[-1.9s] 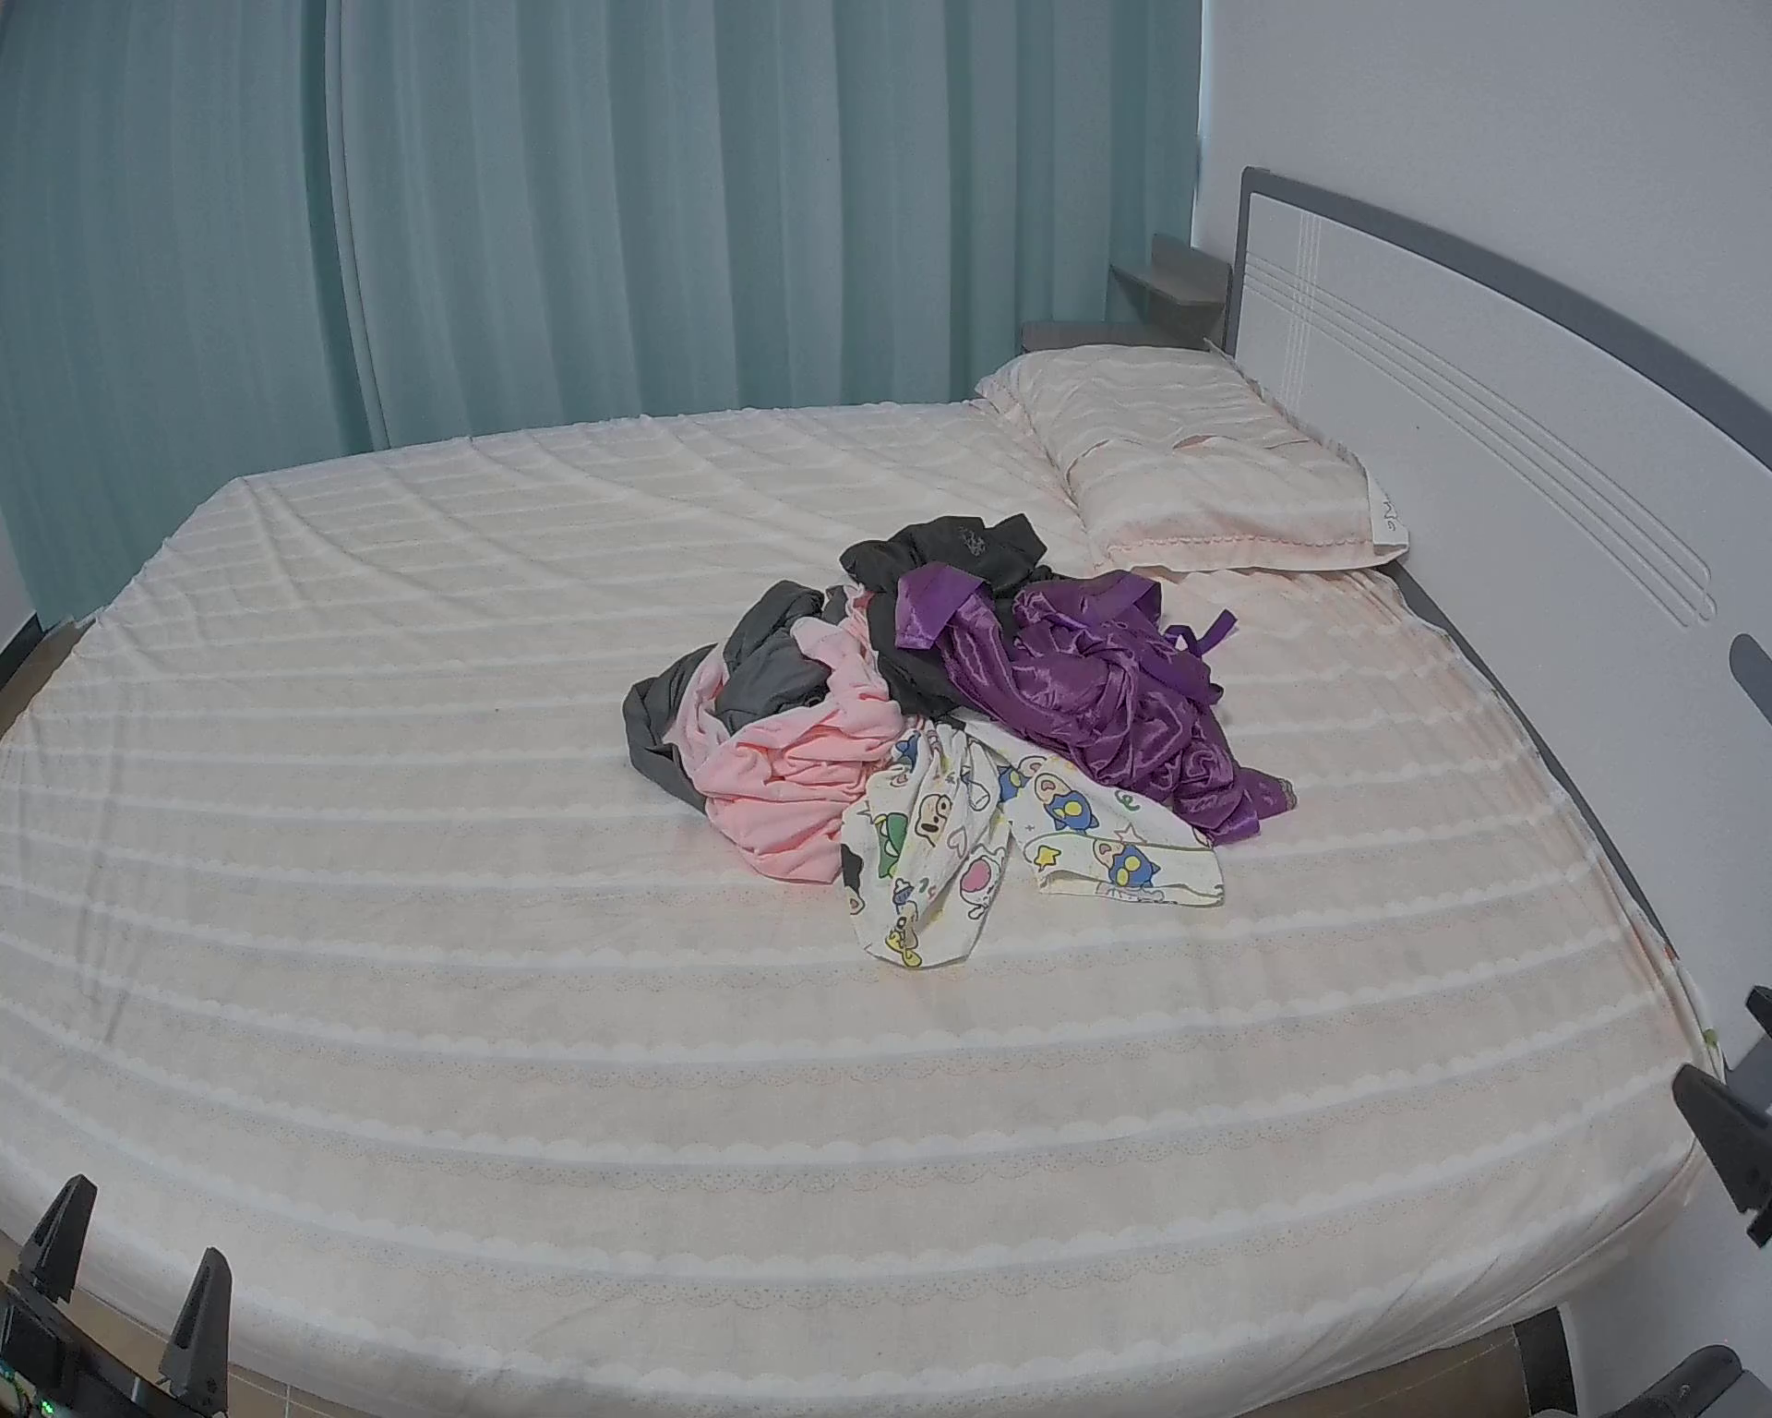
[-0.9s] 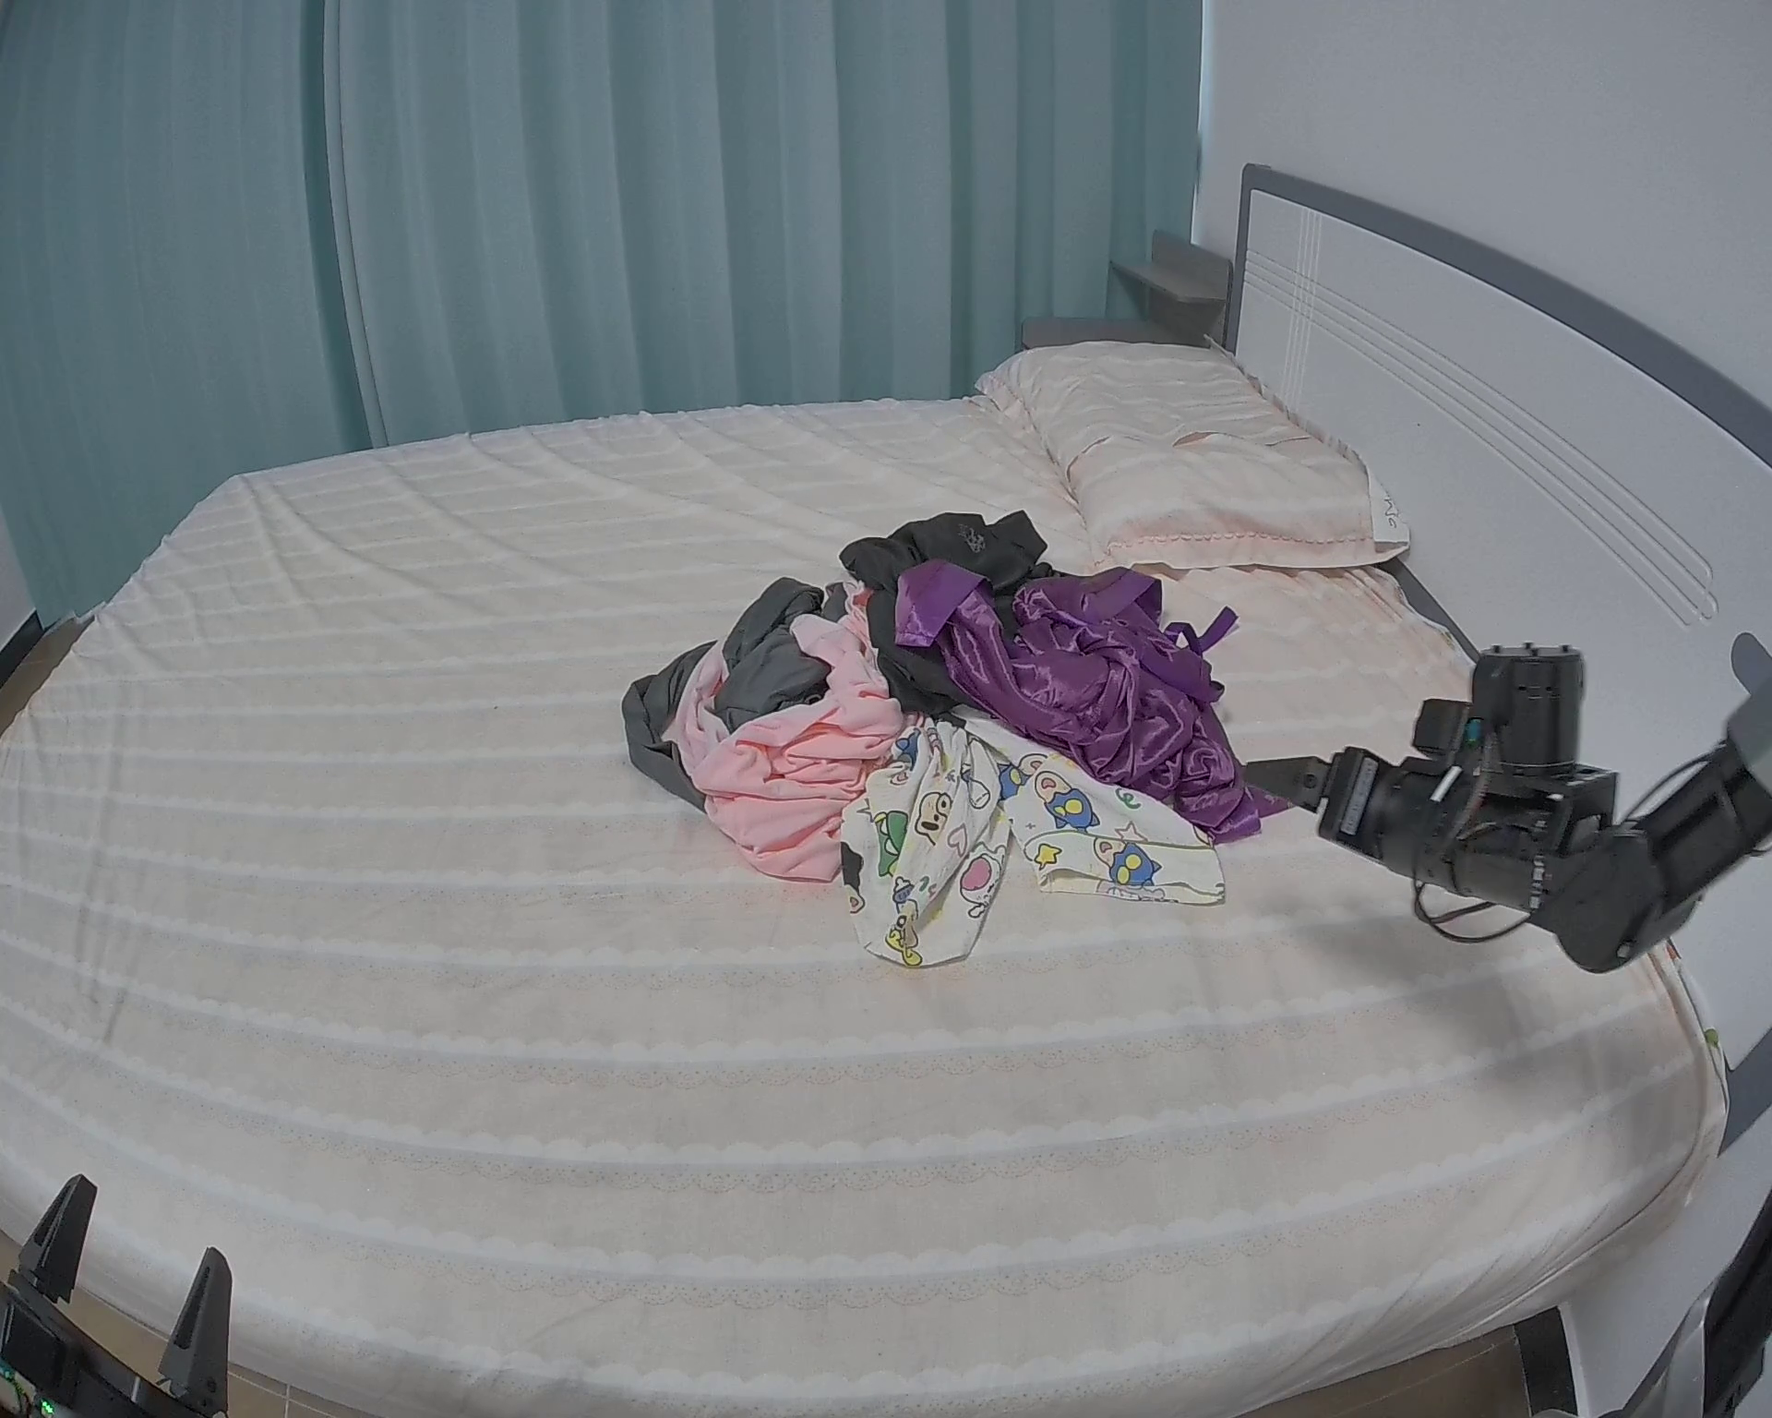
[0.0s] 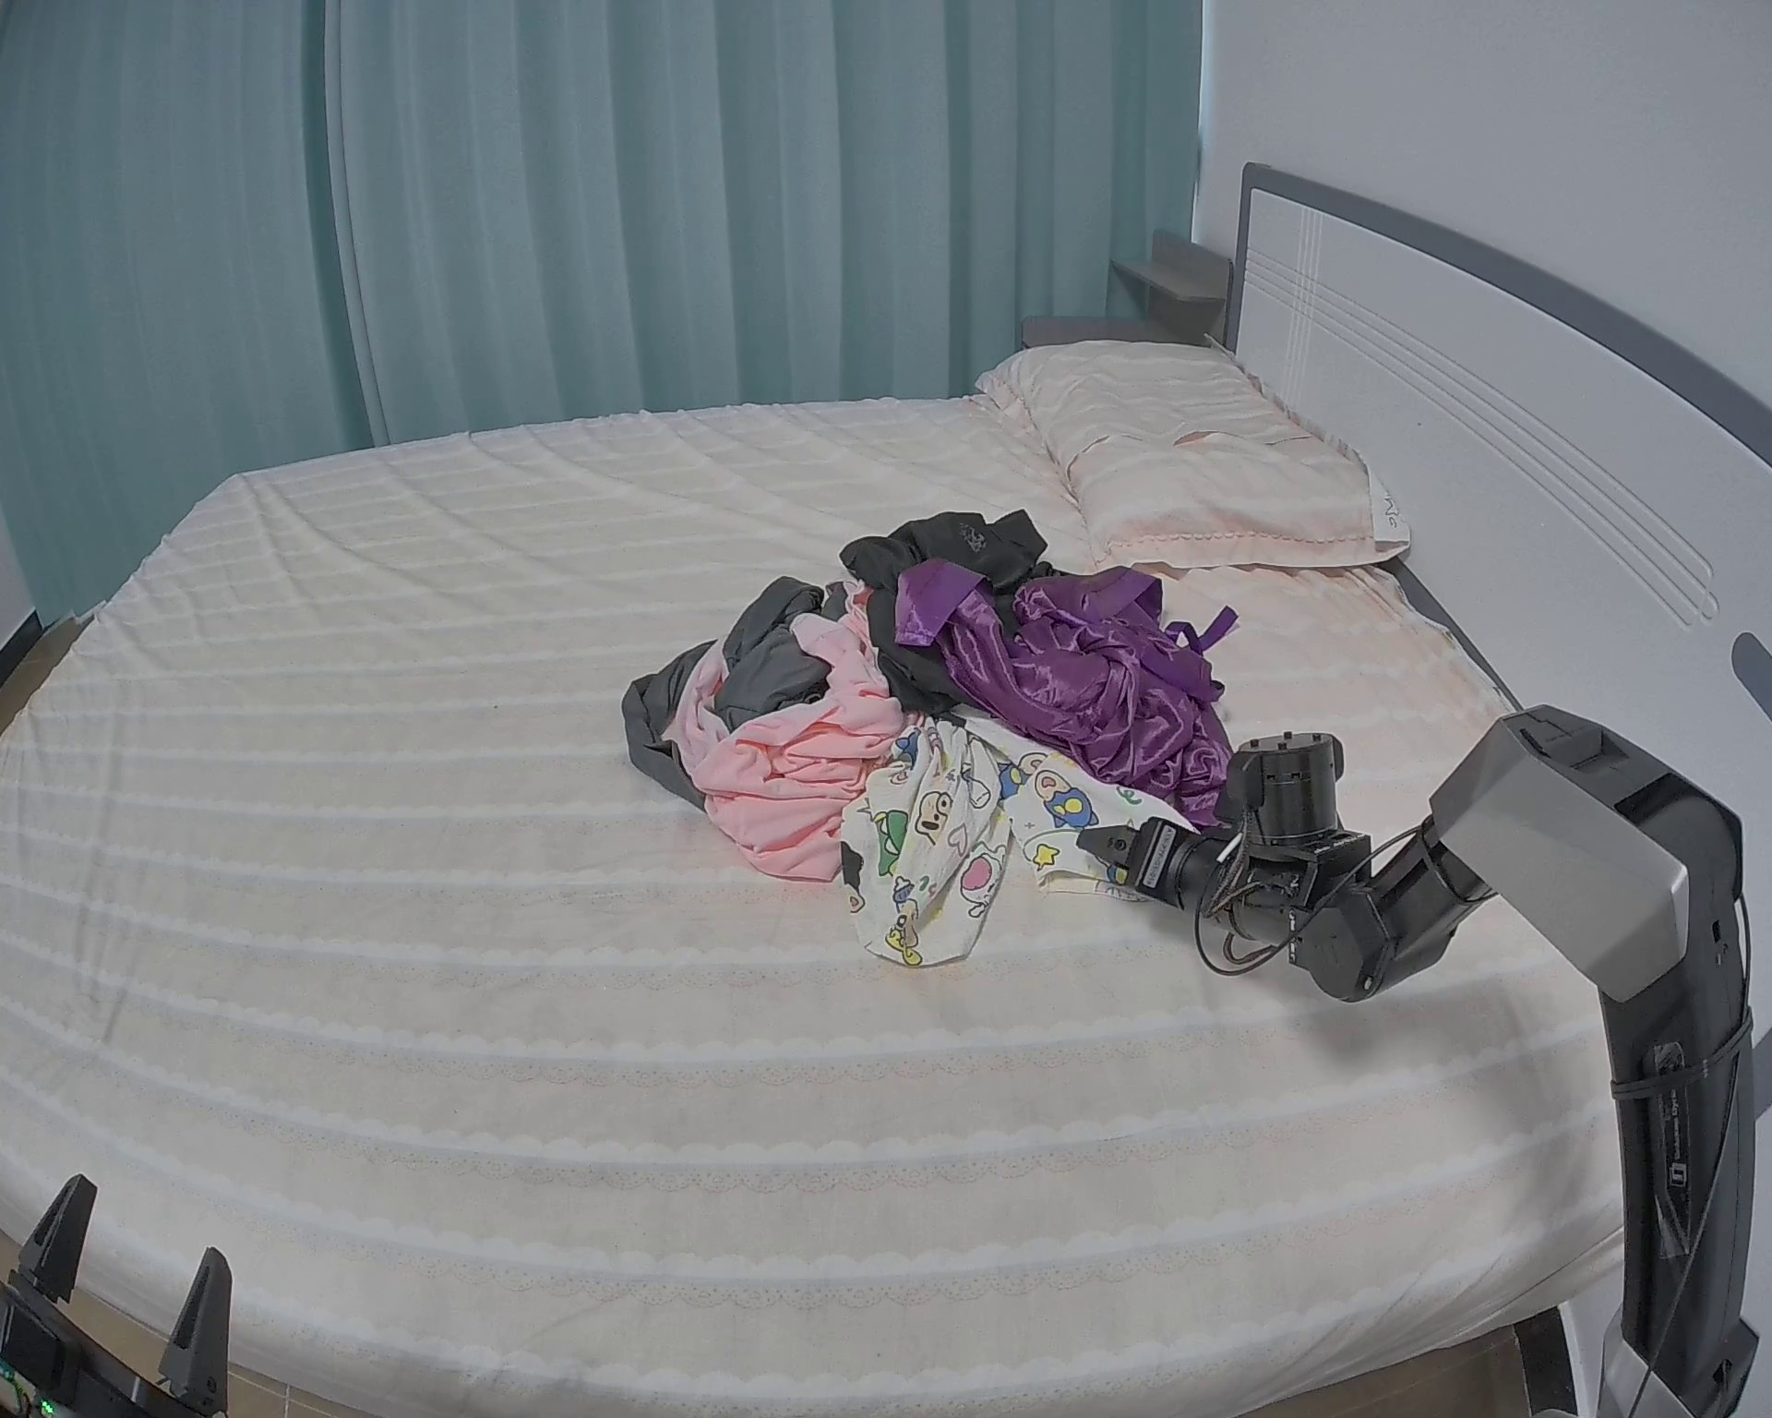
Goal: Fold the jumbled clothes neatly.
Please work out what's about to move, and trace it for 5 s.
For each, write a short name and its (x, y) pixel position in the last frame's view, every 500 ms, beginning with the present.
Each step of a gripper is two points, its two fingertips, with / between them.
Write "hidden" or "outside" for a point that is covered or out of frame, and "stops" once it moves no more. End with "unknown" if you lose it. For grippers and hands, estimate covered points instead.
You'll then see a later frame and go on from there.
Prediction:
white cartoon-print pajama shirt: (991, 825) (991, 825) (1010, 837) (1043, 869) (1099, 900) (1167, 897) (1219, 894) (1264, 895) (1353, 922) (1357, 934) (1330, 954)
purple satin garment: (1094, 690) (1097, 692) (1106, 690) (1111, 690) (1113, 690) (1110, 698) (1107, 704) (1107, 708) (1105, 718) stops
robot's left gripper: (88, 1181)/(214, 1251) (88, 1181)/(214, 1251) (88, 1181)/(214, 1251) (87, 1177)/(218, 1255) (58, 1047)/(189, 1182) (335, 930)/(470, 1067) (748, 942)/(917, 1038) (931, 911)/(1097, 969) (920, 902)/(1077, 944) (920, 971)/(1067, 1001) (941, 1041)/(950, 1043)
robot's right gripper: (1092, 837)/(1179, 875) (1131, 870)/(1136, 873) (1177, 958)/(1183, 961) (1246, 1093)/(1251, 1095) (1363, 1059)/(1364, 1060) (1518, 870)/(1515, 873) (1583, 827)/(1577, 831) (1626, 773)/(1619, 778) (1727, 549)/(1717, 557) (1709, 501)/(1698, 510) (1667, 547)/(1658, 556)

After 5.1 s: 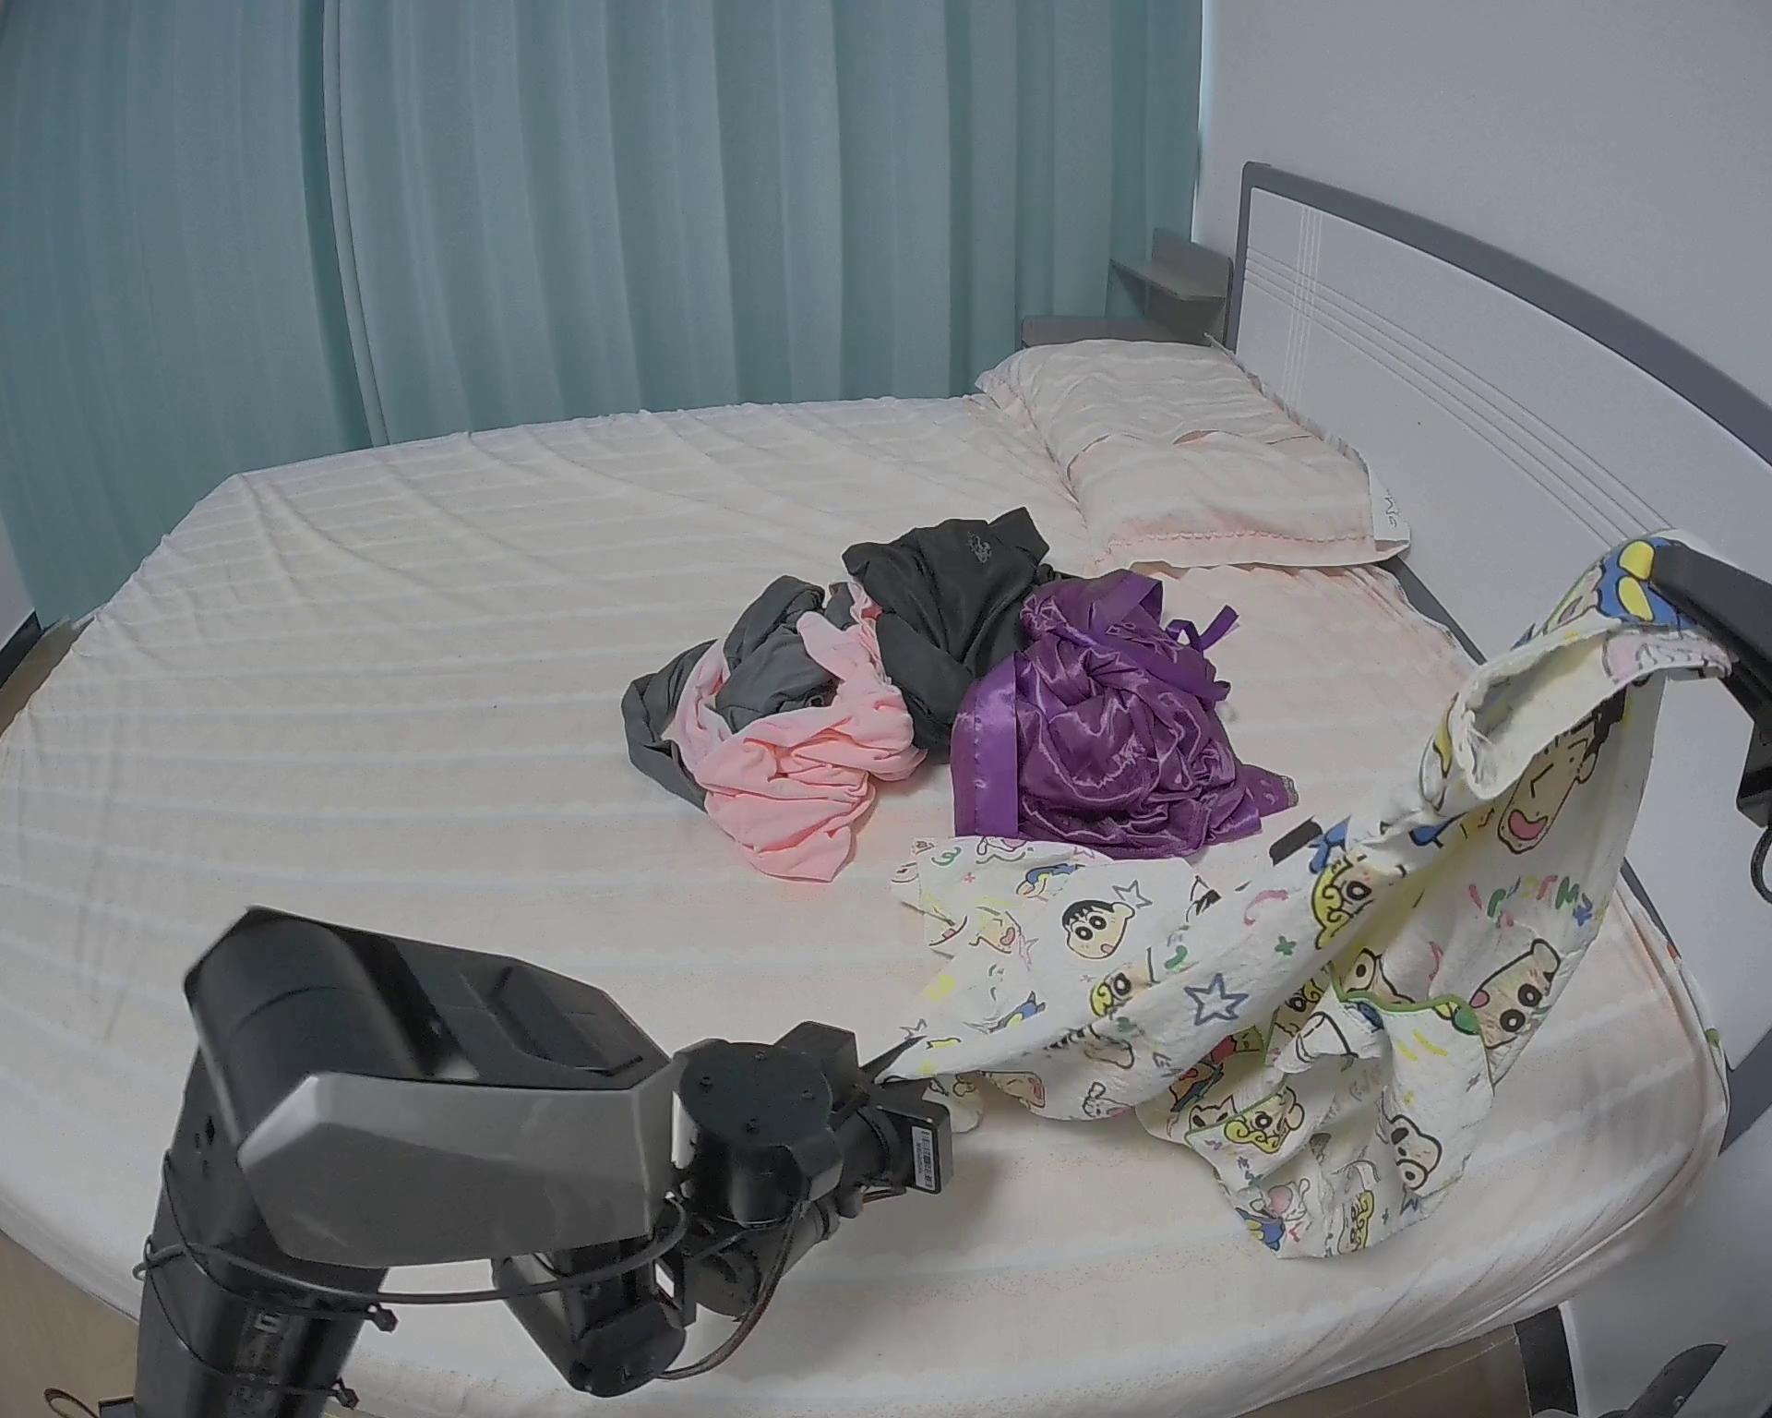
white cartoon-print pajama shirt: (1324, 958) (1246, 969) (1097, 720) (1024, 991) (1001, 1070) (982, 1021) (978, 998) (1020, 1006) (1063, 1014) (1082, 1029) (1100, 1044)
purple satin garment: (1105, 728) (1105, 728) hidden (1105, 728) (1104, 721) (1098, 685) (1108, 668) (1180, 669) (1252, 670) (1329, 670) (1406, 670)
robot's left gripper: (919, 1042)/(928, 1044) (787, 826)/(798, 826) (561, 459)/(573, 454) (615, 825)/(625, 823) (662, 998)/(672, 996) (647, 1008)/(657, 1007) (637, 980)/(646, 978) (620, 968)/(630, 965) stops
robot's right gripper: (1660, 550)/(1652, 559) (1523, 580)/(1521, 588) (1455, 296)/(1458, 305) (1285, 718)/(1289, 723) (1237, 898)/(1242, 901) (1265, 888)/(1269, 891) (1265, 886)/(1269, 889) (1293, 850)/(1296, 854) (1302, 828)/(1306, 832) stops

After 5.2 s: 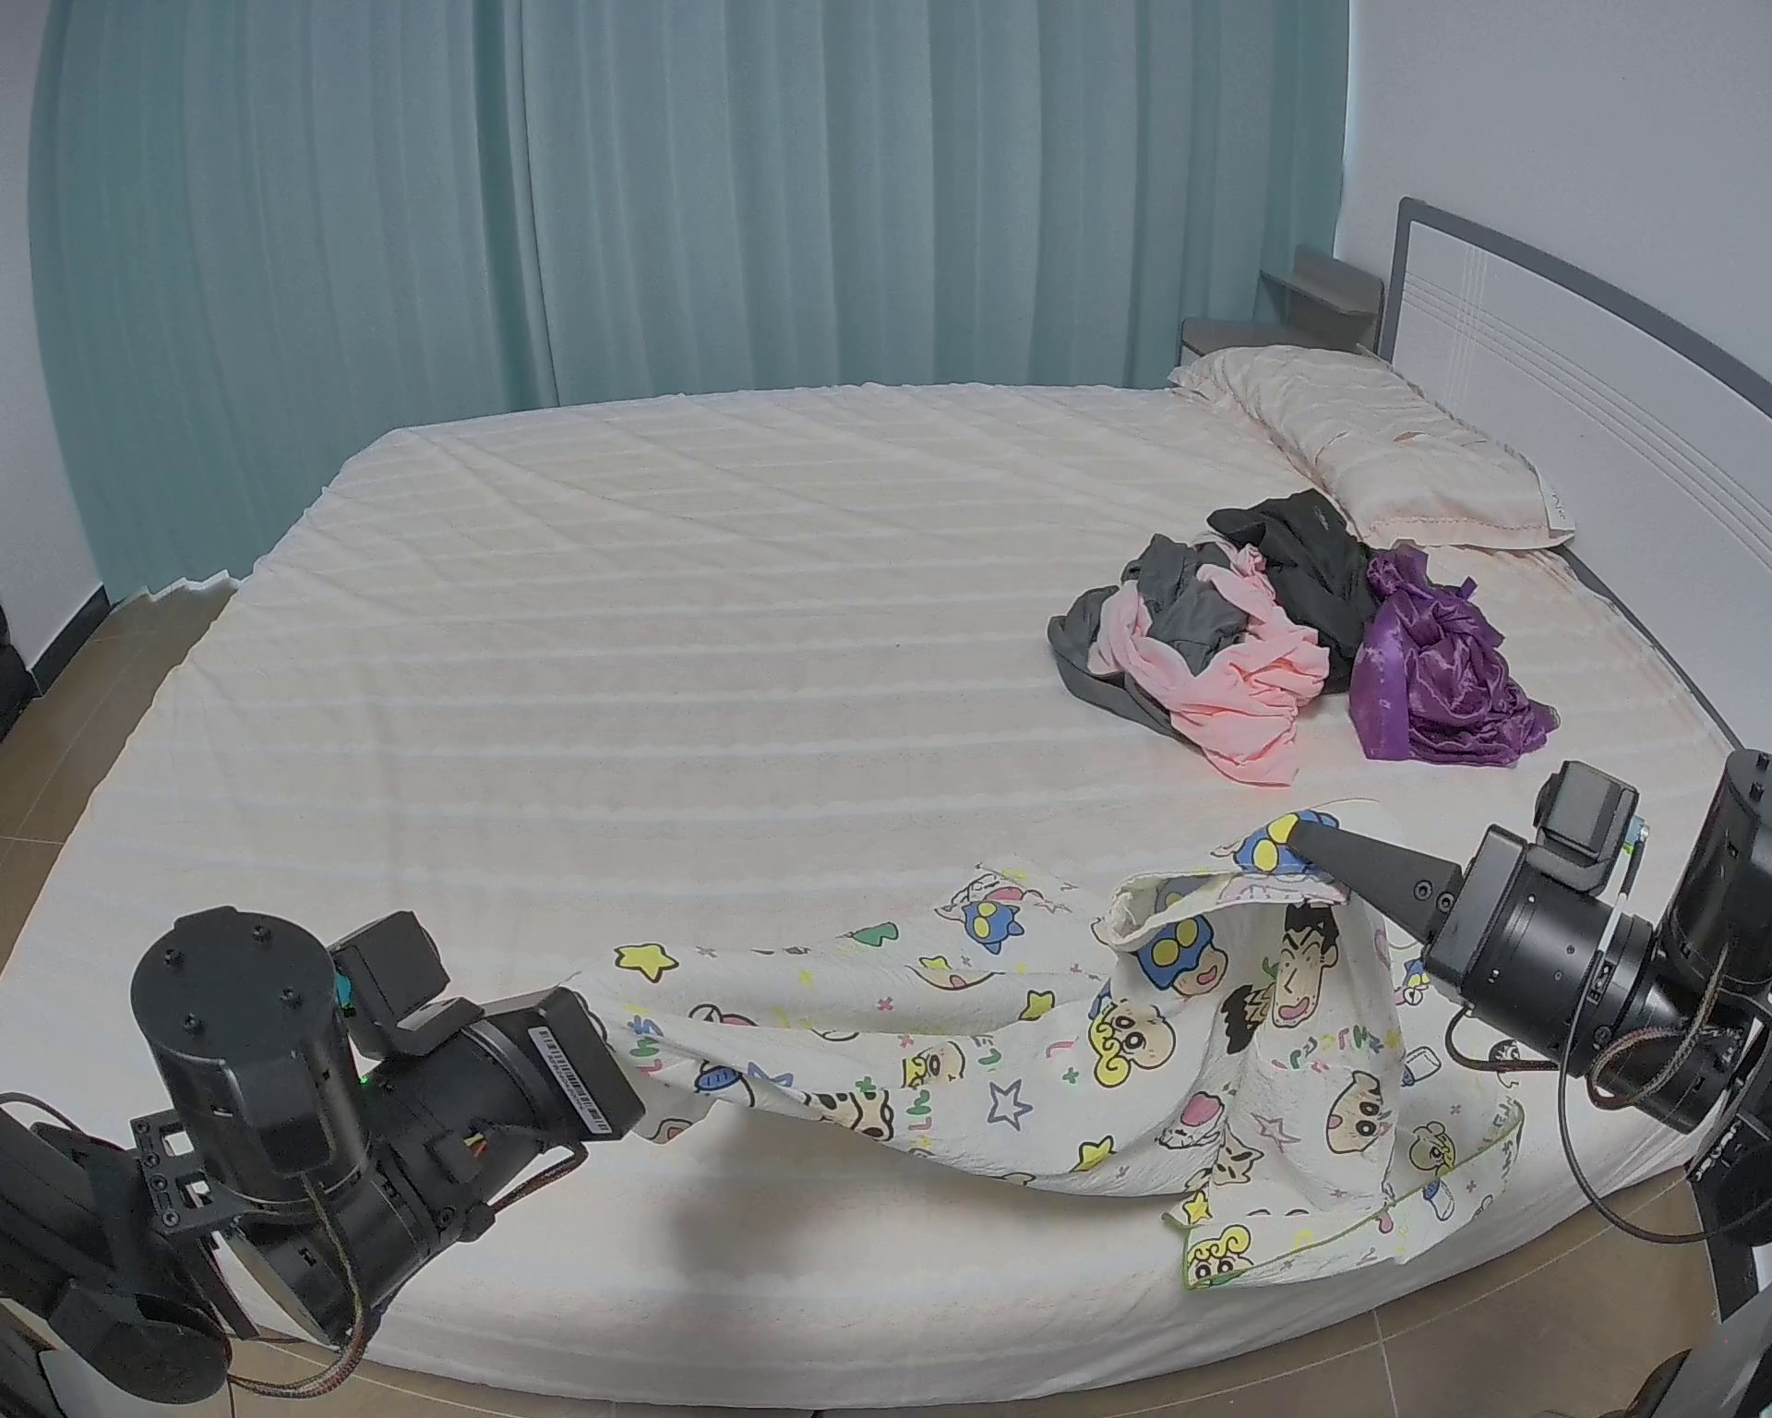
white cartoon-print pajama shirt: (1107, 1050) (1099, 1042) (1082, 994) (1035, 908) (977, 826) (954, 809) (955, 825) (968, 935) (961, 999) (947, 1055) (928, 1089)
purple satin garment: (1437, 670) (1475, 664) (1460, 628) hidden hidden hidden (1460, 633) (1501, 682) (1520, 711) (1528, 727) (1528, 728)
robot's left gripper: (625, 966)/(634, 964) (619, 957)/(628, 954) (557, 931)/(566, 928) (358, 778)/(365, 774) (244, 592)/(250, 584) (394, 588)/(402, 582) (506, 561)/(515, 555) (579, 625)/(589, 621) (606, 701)/(614, 697) (619, 766)/(638, 758) (512, 777)/(619, 710)
robot's right gripper: (1300, 831)/(1303, 835) (1303, 831)/(1306, 835) (1387, 760)/(1388, 765) (1677, 585)/(1668, 589) (1757, 224)/(1751, 234) (1472, 230)/(1473, 239) (1370, 291)/(1373, 299) (1304, 370)/(1308, 377) (1249, 483)/(1253, 488) (1216, 547)/(1228, 560) (1192, 562)/(1268, 641)

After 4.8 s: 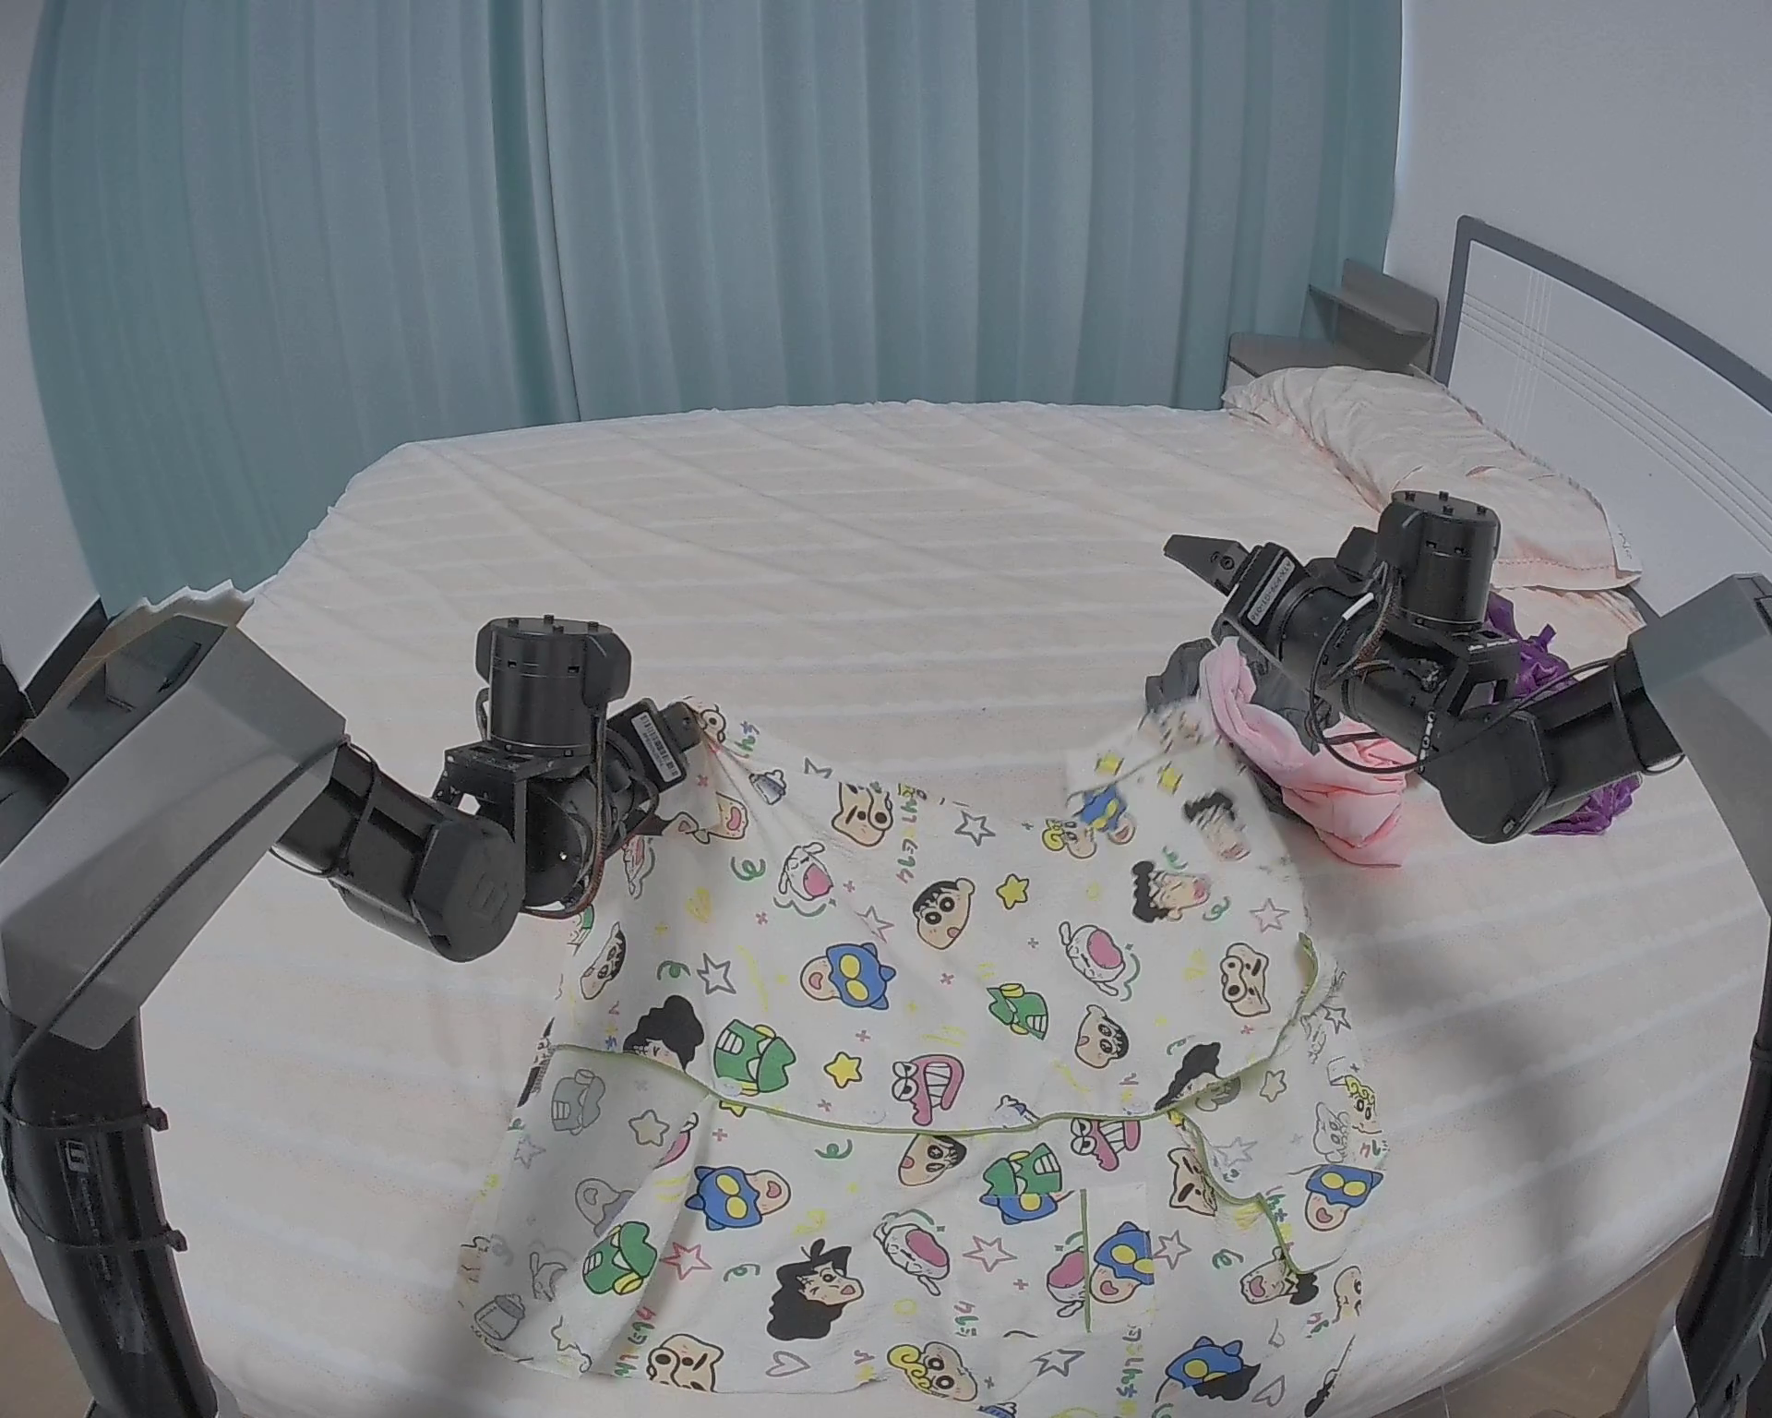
white cartoon-print pajama shirt: (936, 1091) (916, 1086) (922, 1102) (922, 1105) (922, 1105) (922, 1105) (922, 1105) (933, 1109) (945, 1116) (957, 1122) (966, 1127)
robot's left gripper: (562, 780)/(675, 717) (454, 772)/(561, 714) (506, 788)/(617, 739) (553, 848)/(661, 782) (544, 767)/(637, 675) (498, 900)/(593, 803) (475, 951)/(561, 843) (474, 974)/(559, 866) (483, 1054)/(575, 957) (497, 1119)/(601, 1040) (531, 1189)/(650, 1132)
robot's right gripper: (1177, 549)/(1255, 623) (1212, 629)/(1289, 706) (1276, 761)/(1353, 833) (1309, 886)/(1390, 942) (1314, 950)/(1396, 997) (1310, 1016)/(1389, 1044) (1276, 1031)/(1347, 1055) (1345, 1024)/(1349, 1026) (1418, 984)/(1427, 990) (1400, 961)/(1457, 1025) (1404, 961)/(1456, 1030)

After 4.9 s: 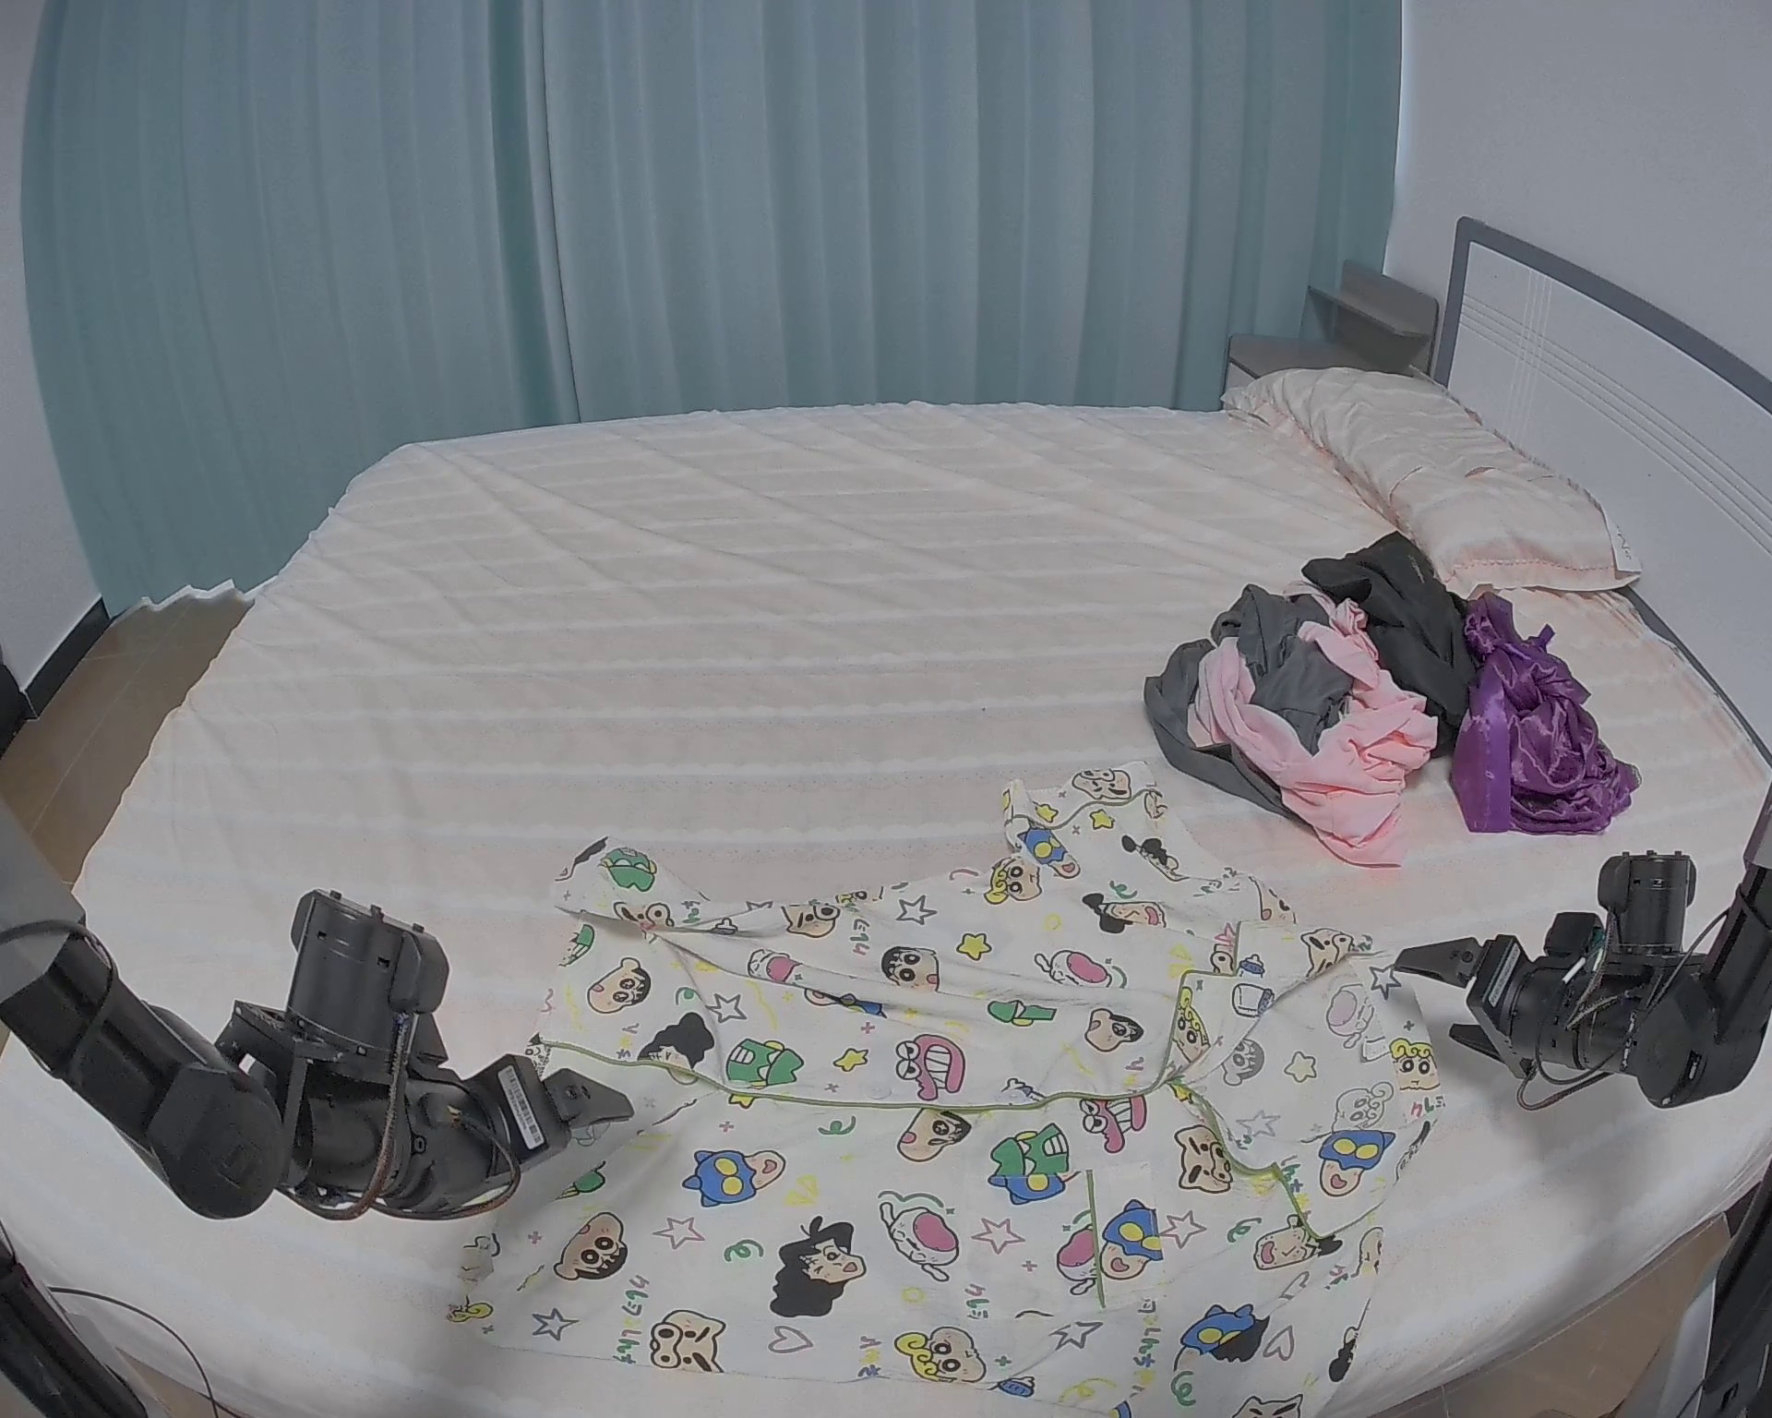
robot's left gripper: (512, 1172)/(625, 1110) (622, 1284)/(762, 1252) (636, 1308)/(779, 1281) (532, 1265)/(651, 1196) (558, 1283)/(661, 1194) (553, 1273)/(656, 1184) (581, 1212)/(587, 1206) (510, 1111)/(516, 1106) (481, 1086)/(486, 1083) (414, 1123)/(513, 1059) (478, 1009)/(574, 928)

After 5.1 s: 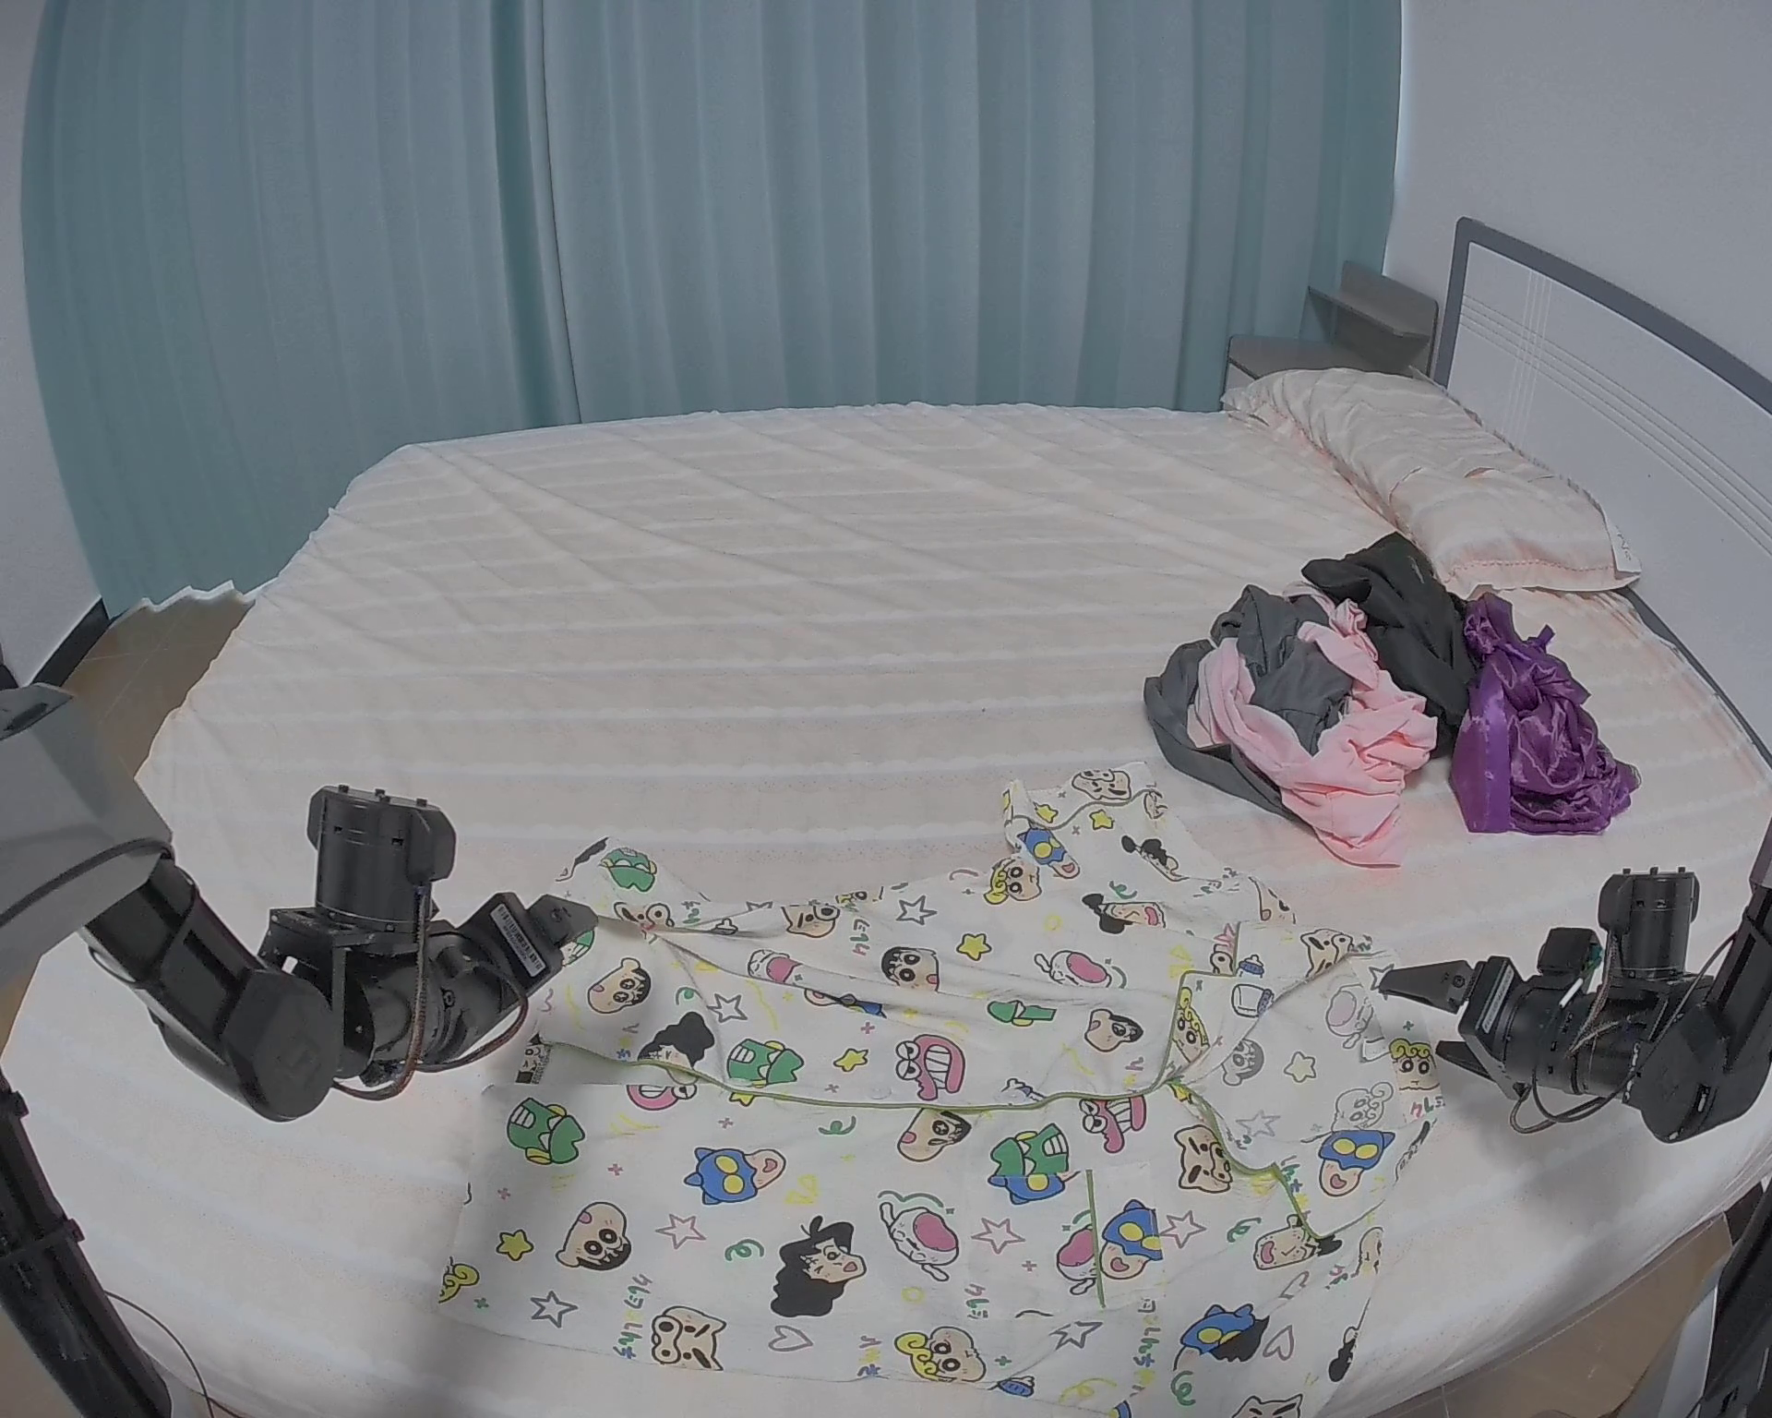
white cartoon-print pajama shirt: (955, 1127) (955, 1127) (950, 1123) (942, 1117) (941, 1116) (941, 1116) (941, 1116) (947, 1077) (947, 1064) stops
robot's left gripper: (491, 1005)/(587, 923) (561, 956)/(642, 863) (622, 840)/(692, 747) (527, 770)/(587, 678) (531, 878)/(601, 795) (534, 1023)/(633, 983) (514, 1030)/(619, 992) (497, 1052)/(600, 1008) (486, 1031)/(591, 989) (518, 1070)/(524, 1068) (508, 1127)/(536, 1122)

